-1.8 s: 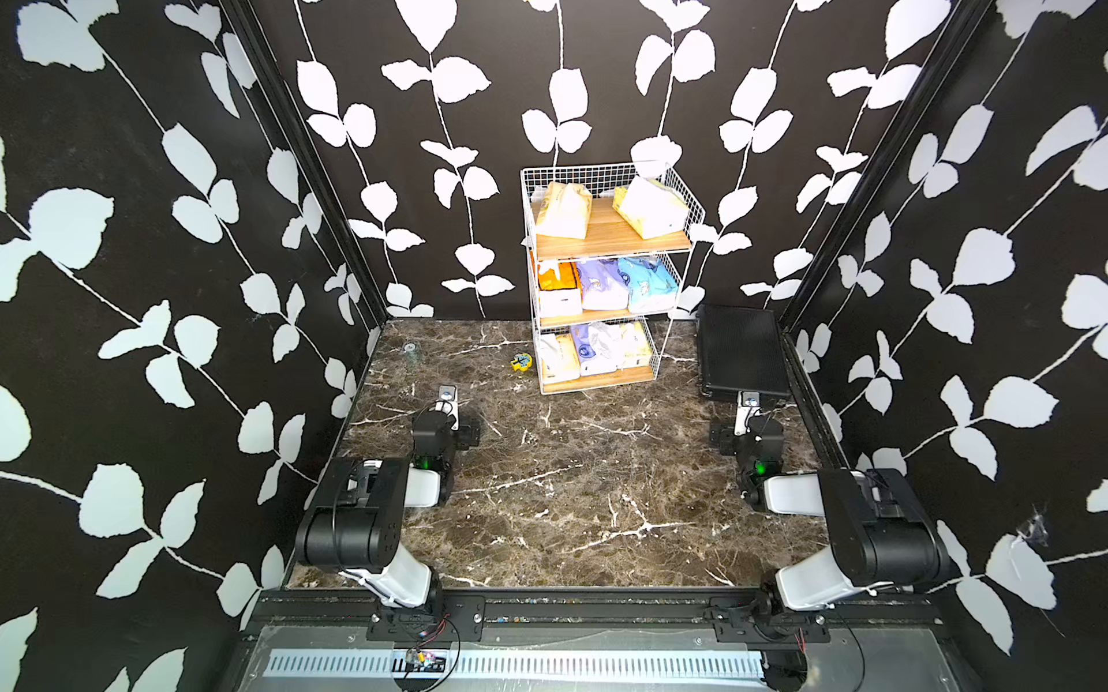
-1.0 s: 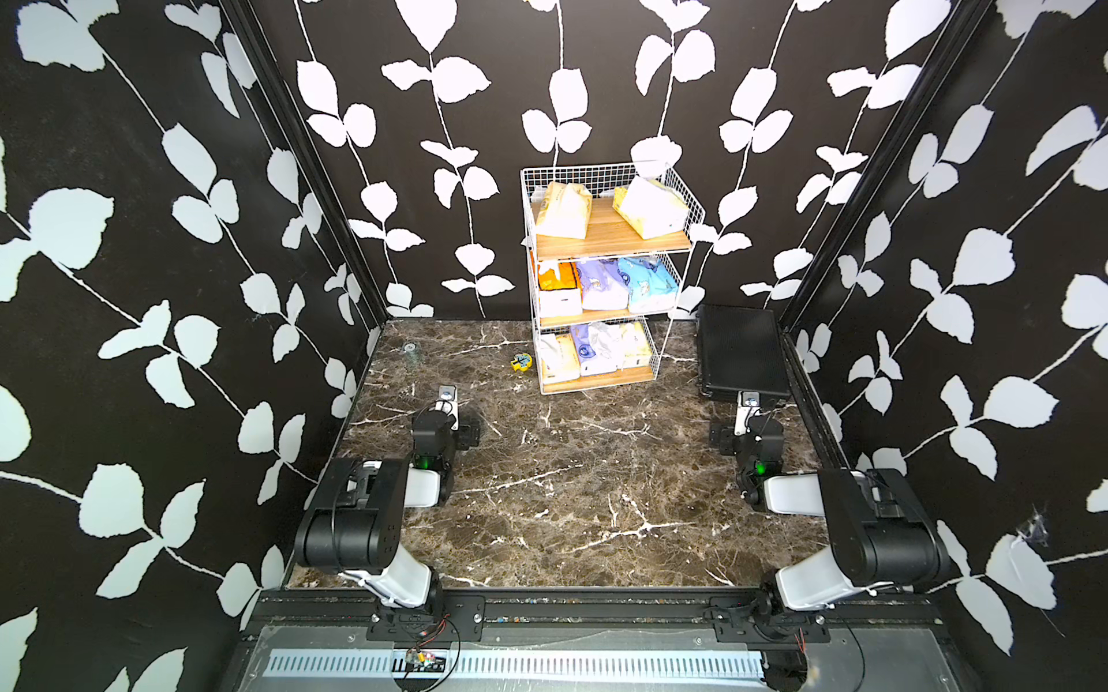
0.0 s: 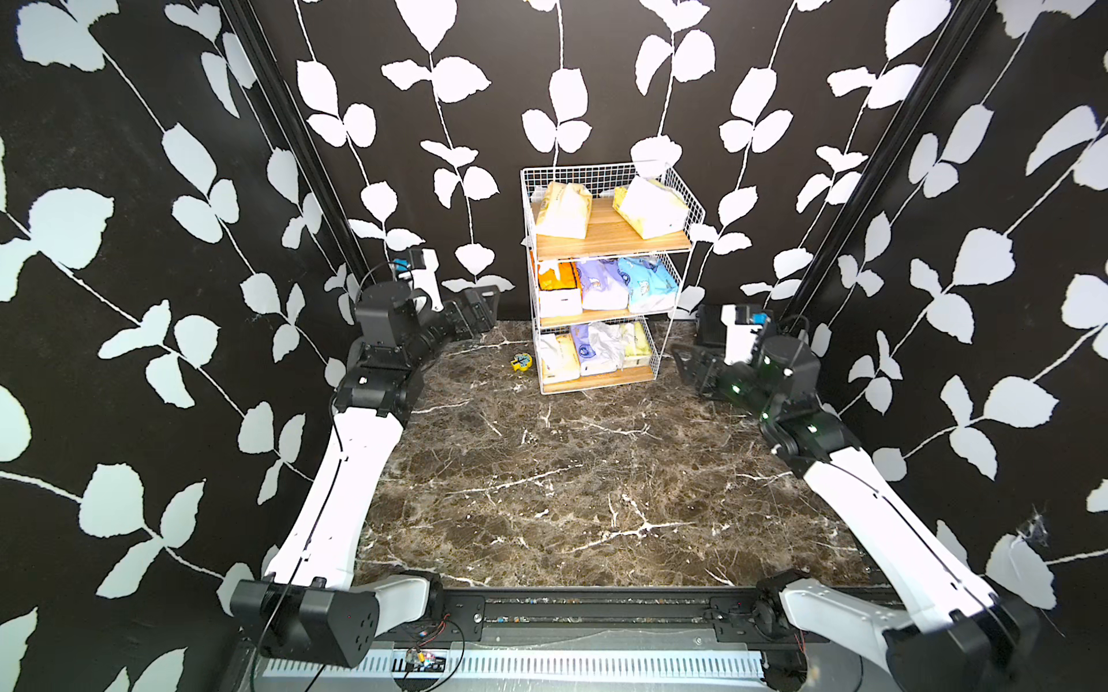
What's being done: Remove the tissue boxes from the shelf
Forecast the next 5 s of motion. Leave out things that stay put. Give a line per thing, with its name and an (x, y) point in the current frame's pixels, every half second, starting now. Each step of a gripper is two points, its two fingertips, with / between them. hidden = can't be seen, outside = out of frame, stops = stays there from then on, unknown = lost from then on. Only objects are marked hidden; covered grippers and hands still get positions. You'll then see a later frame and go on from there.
robot's left gripper: (458, 298)/(499, 290) (500, 299)/(535, 292) (518, 301)/(553, 297) (520, 308)/(556, 311) (515, 315)/(552, 322) (515, 317)/(552, 326) (514, 320)/(552, 330) (514, 320)/(552, 330) (513, 320)/(551, 330) (507, 322)/(545, 331) (485, 332)/(527, 339)
robot's right gripper: (670, 346)/(698, 346) (605, 267)/(628, 266) (572, 227)/(597, 226) (561, 228)/(585, 226) (566, 224)/(578, 223) (572, 232)/(573, 232) (566, 246)/(593, 241) (558, 242)/(591, 235) (562, 228)/(574, 226) (566, 232)/(567, 232) (570, 235)/(571, 234)

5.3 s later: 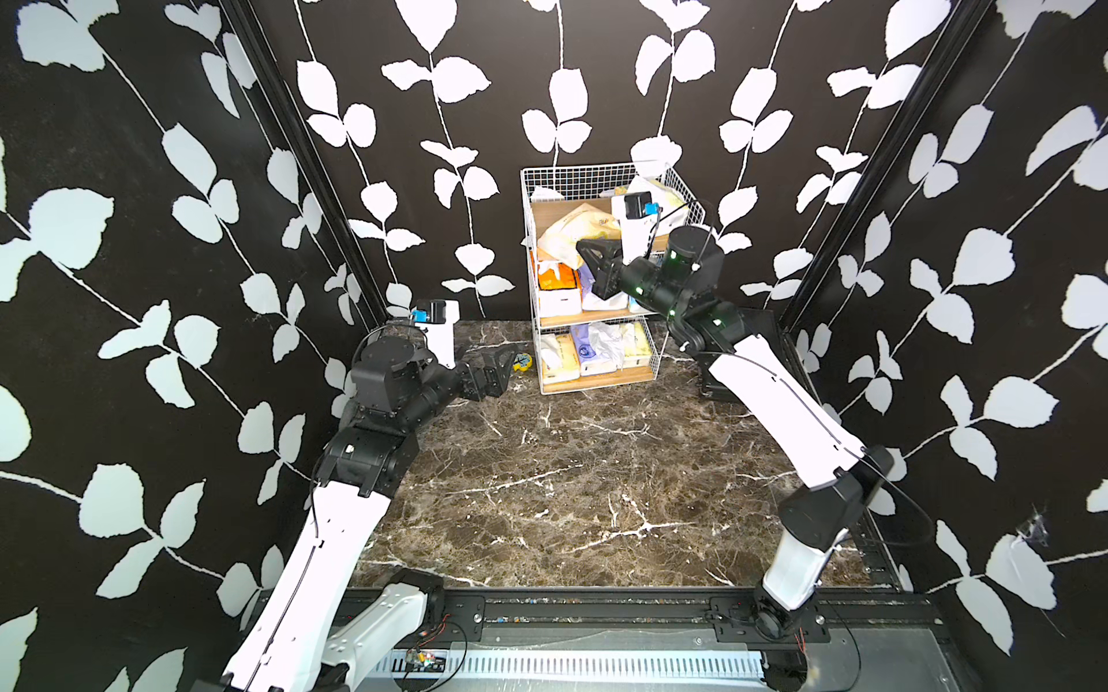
beige-yellow tissue pack: (578, 234) (580, 234) (580, 234) (579, 233) (578, 232) (578, 233) (577, 225) (593, 250) (594, 351) (569, 443) (544, 472)
robot's left gripper: (472, 341)/(516, 348) (474, 344)/(516, 345) (502, 332)/(539, 330) (509, 326)/(543, 325) (509, 326)/(544, 327) (510, 327)/(545, 327) (507, 329)/(542, 331) (498, 331)/(536, 332) (476, 374)/(516, 372) (466, 415)/(505, 411) (471, 445)/(508, 436)
robot's right gripper: (578, 246)/(579, 245) (582, 261)/(607, 255) (578, 256)/(609, 259) (595, 235)/(612, 254) (566, 249)/(579, 268) (562, 247)/(571, 259) (560, 252)/(562, 255) (577, 255)/(578, 257) (585, 379)/(586, 379) (553, 470)/(553, 470) (557, 494)/(576, 492)

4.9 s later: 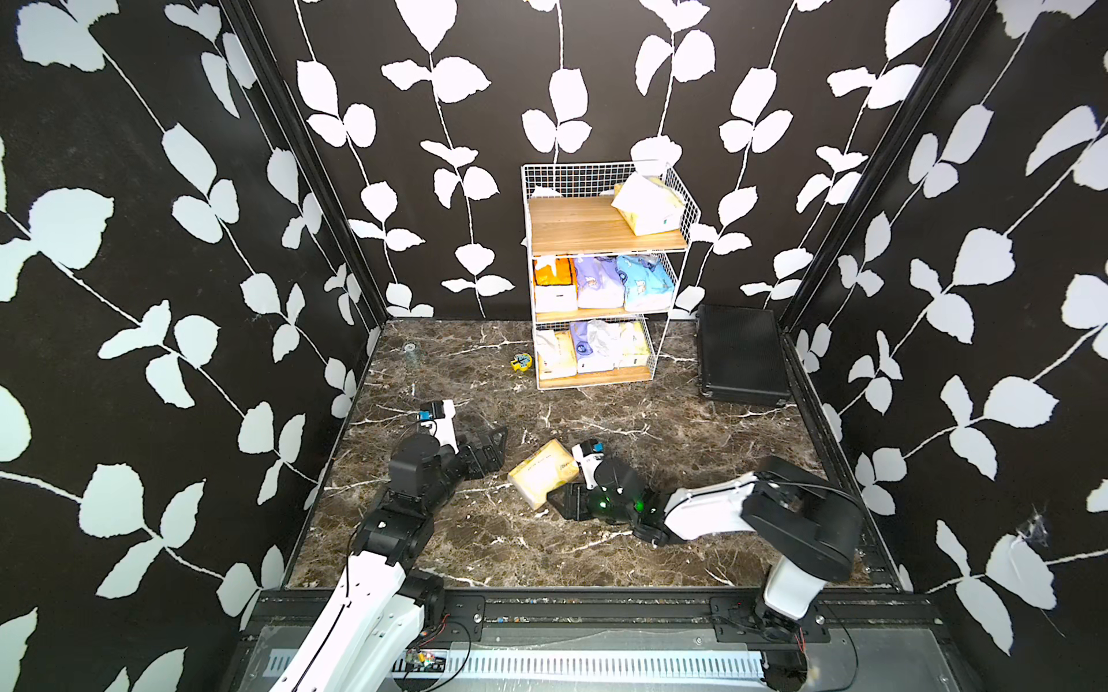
robot's left gripper: (469, 438)/(506, 431) (476, 471)/(508, 457) (481, 496)/(513, 480) (512, 485)/(548, 475) (519, 461)/(556, 452) (493, 402)/(537, 399) (498, 315)/(546, 322) (509, 313)/(551, 323) stops
robot's right gripper: (548, 497)/(565, 495) (577, 487)/(593, 484) (561, 478)/(578, 472) (588, 440)/(600, 438) (569, 461)/(580, 461) (584, 431)/(601, 428) (637, 330)/(663, 329) (636, 238)/(665, 243) (620, 219)/(655, 219) (618, 223)/(650, 222) (633, 224)/(635, 224)

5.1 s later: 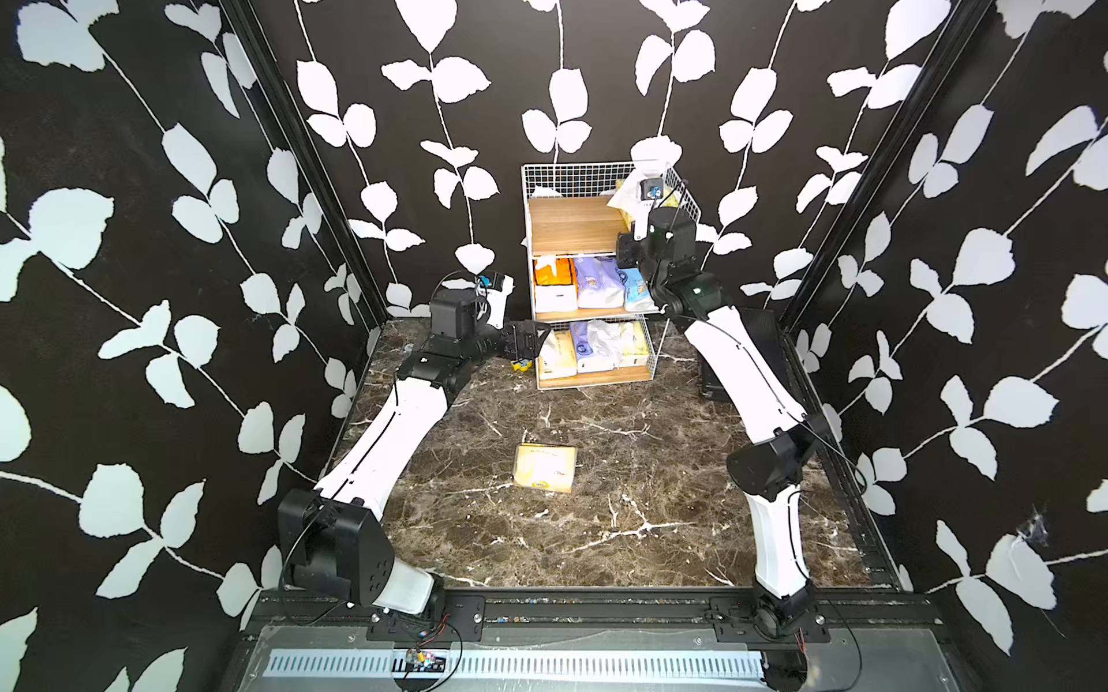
robot's left gripper: (511, 321)/(549, 327) (512, 322)/(550, 327) (514, 323)/(551, 328) (506, 300)/(546, 306) (535, 271)/(567, 272) (555, 279)/(584, 283) (565, 287)/(593, 294) (565, 292)/(594, 300) (565, 302)/(595, 311) (565, 306)/(595, 315) (551, 313)/(585, 321)
robot's right gripper: (633, 224)/(635, 224) (635, 228)/(637, 228) (631, 233)/(662, 231) (650, 250)/(676, 248) (677, 300)/(701, 296) (685, 306)/(709, 301) (670, 277)/(711, 275) (630, 222)/(676, 222) (625, 221)/(668, 222) (643, 211)/(655, 211) (646, 220)/(647, 220)

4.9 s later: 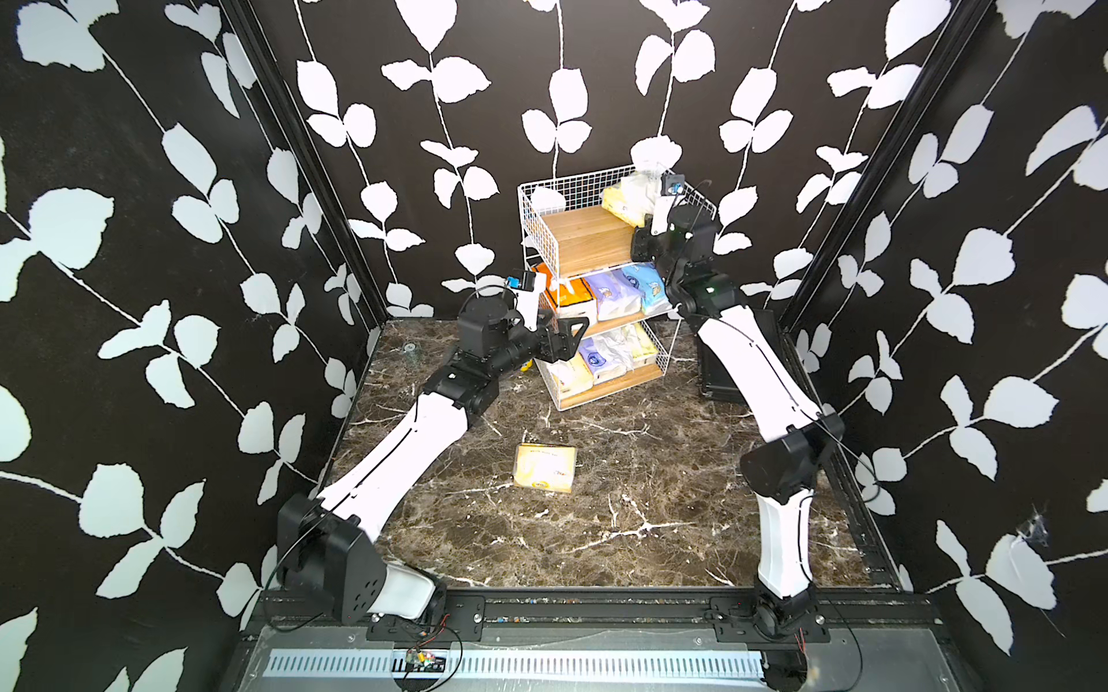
pale yellow tissue pack with protruding tissue: (641, 202) (641, 225) (649, 242) (658, 272) (625, 374) (618, 455) (617, 462) (615, 464) (590, 464) stops
robot's left gripper: (554, 313)/(588, 322) (529, 323)/(566, 327) (536, 324)/(572, 322) (544, 327)/(578, 322) (507, 334)/(548, 332) (505, 363)/(545, 361) (514, 366)/(553, 362) (539, 326)/(579, 325) (553, 330)/(593, 335) (540, 310)/(582, 314) (522, 313)/(563, 315)
robot's right gripper: (645, 217)/(647, 217) (656, 242)/(658, 242) (662, 263)/(664, 262) (675, 296)/(676, 296) (644, 392)/(645, 391) (638, 465)/(639, 464) (646, 468)/(672, 459) (619, 439)/(644, 436) (583, 454)/(604, 449) (605, 429)/(626, 422) (611, 391)/(628, 389)

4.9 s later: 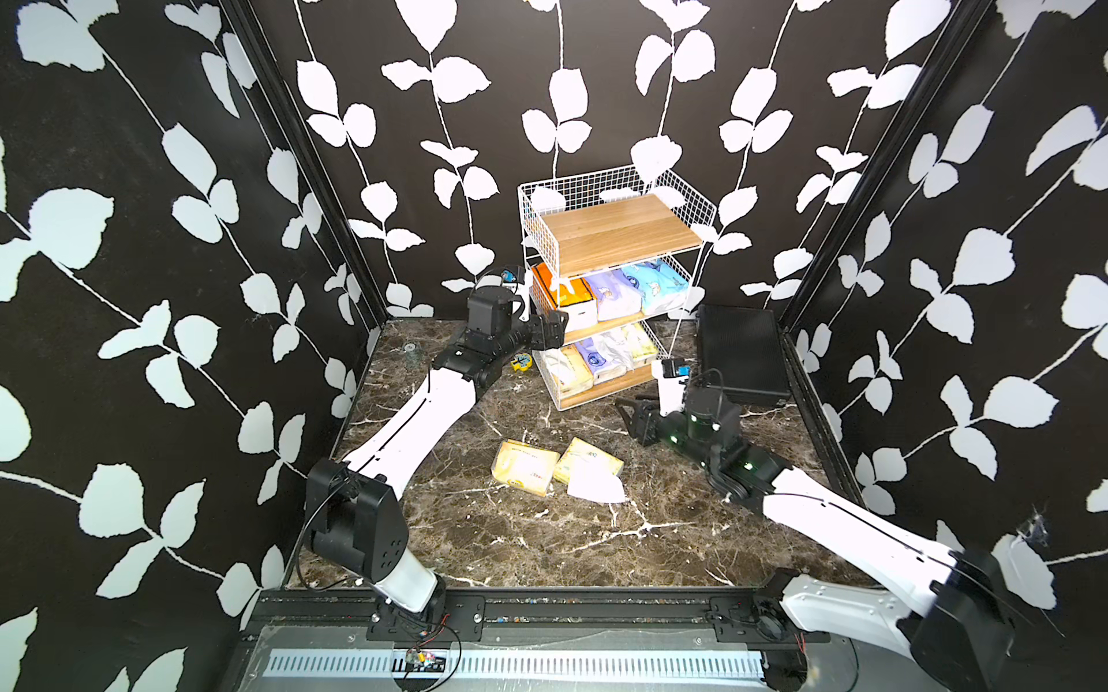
orange and white tissue pack: (566, 296) (563, 295) (560, 294) (558, 294) (557, 294) (556, 294) (556, 295) (557, 297) (562, 302) (568, 311) (578, 324)
robot's left gripper: (524, 313)/(565, 315) (518, 314)/(559, 318) (513, 320)/(550, 321) (506, 320)/(542, 317) (509, 317)/(543, 315) (509, 318)/(543, 315) (509, 318)/(543, 316) (509, 318)/(544, 316) (509, 318)/(544, 317) (506, 318)/(542, 317) (494, 313)/(534, 313)
robot's right gripper: (616, 402)/(634, 398) (591, 332)/(607, 336) (592, 299)/(609, 306) (577, 277)/(594, 285) (575, 275)/(593, 282) (577, 290)/(599, 297) (576, 291)/(596, 297) (573, 298)/(582, 300) (581, 300)/(583, 301) (591, 312)/(593, 312) (600, 331)/(602, 331)

